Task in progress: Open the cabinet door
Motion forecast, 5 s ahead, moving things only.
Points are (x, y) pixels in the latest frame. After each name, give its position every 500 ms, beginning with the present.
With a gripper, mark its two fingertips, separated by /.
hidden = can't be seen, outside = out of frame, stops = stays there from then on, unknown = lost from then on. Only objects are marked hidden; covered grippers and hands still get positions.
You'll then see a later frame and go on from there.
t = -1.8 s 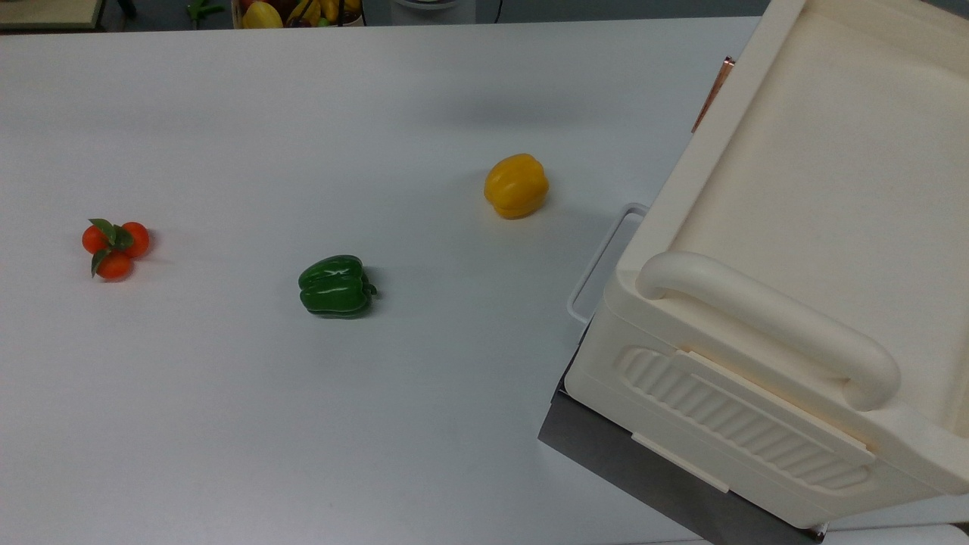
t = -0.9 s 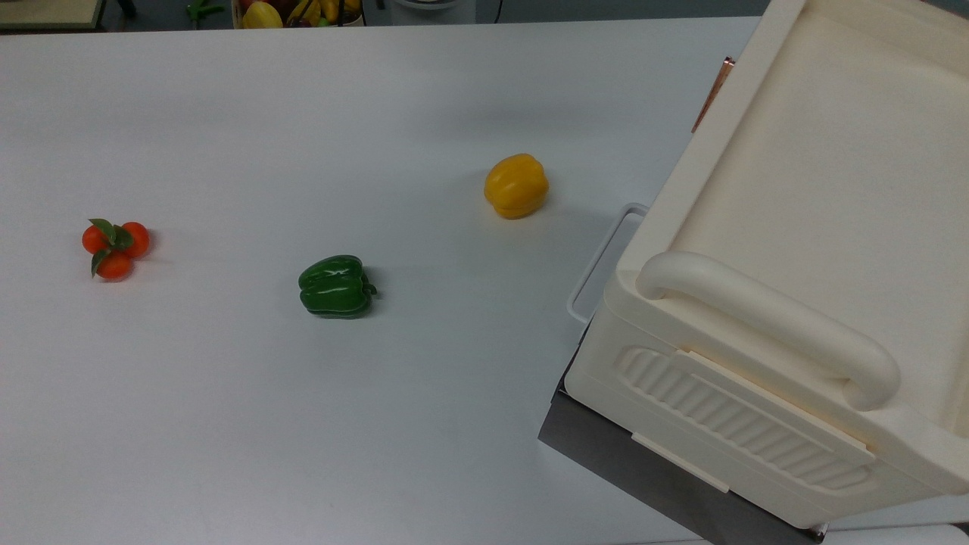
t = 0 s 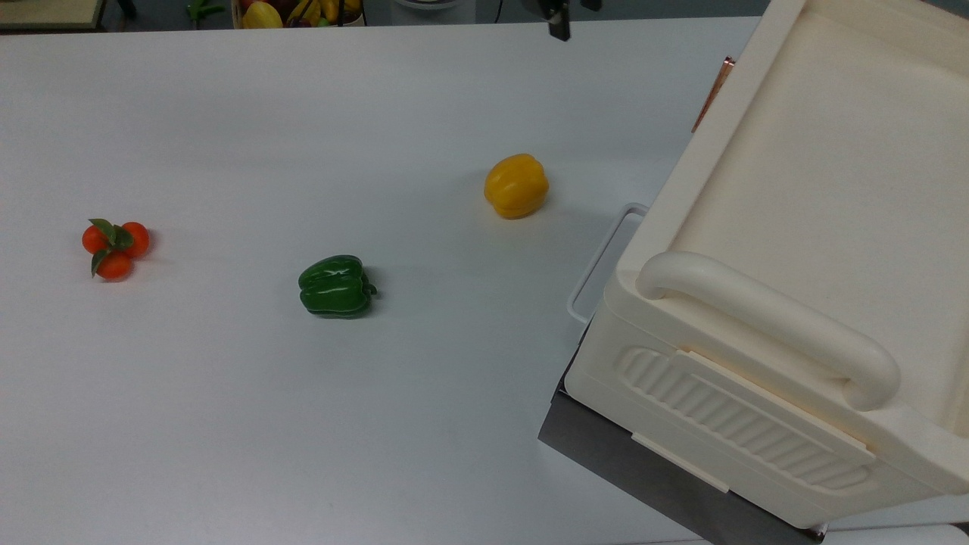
cream cabinet door with copper handle: (672, 185) (672, 185) (672, 185) (672, 185) (672, 185) (674, 184) (676, 182) (677, 182) (676, 182) (667, 179) (647, 173)
gripper: (567, 34)/(596, 6) (640, 66)/(656, 45) (693, 80)/(703, 64) (704, 87)/(709, 79) (706, 92)/(712, 81) (706, 93)/(714, 80) (727, 87)/(734, 73) (729, 88)/(734, 78) (728, 87)/(733, 78) (708, 79)/(713, 69) (674, 69)/(683, 54)

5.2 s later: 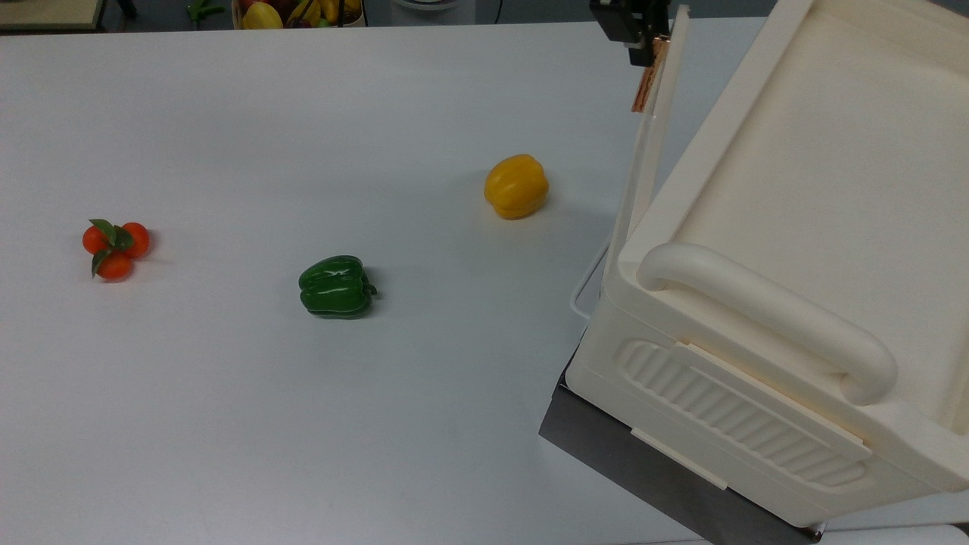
cream cabinet door with copper handle: (637, 171) (629, 170) (627, 170) (625, 170) (622, 170) (600, 170) (564, 175) (514, 194) (490, 214) (480, 222) (479, 224)
gripper: (649, 63)/(662, 43) (601, 67)/(618, 46) (550, 78)/(590, 37) (599, 50)/(674, 0) (595, 63)/(675, 16) (551, 75)/(634, 33) (460, 91)/(548, 59) (379, 108)/(473, 83) (319, 154)/(420, 137) (273, 149)/(382, 138) (304, 18)/(401, 4)

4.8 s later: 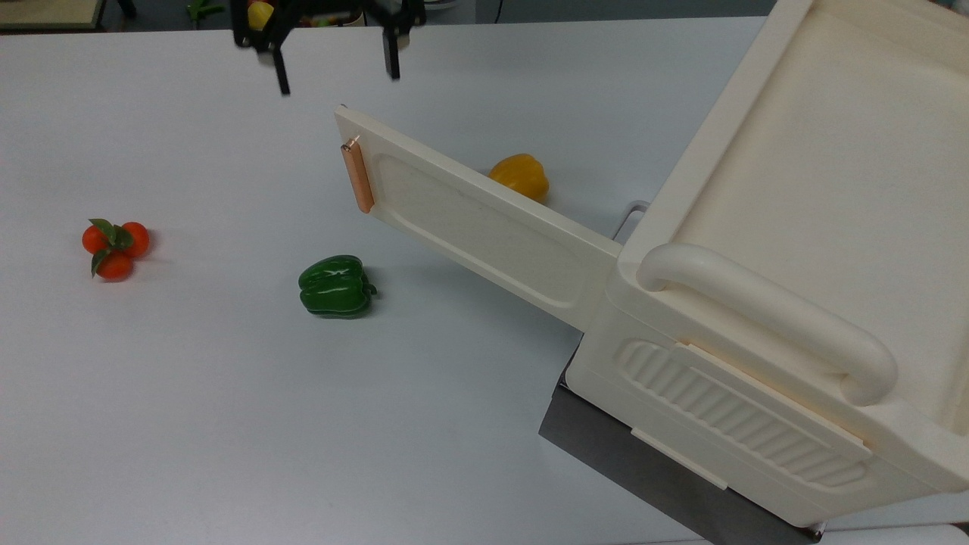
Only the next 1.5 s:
gripper: (290, 90)/(391, 74) outside outside outside

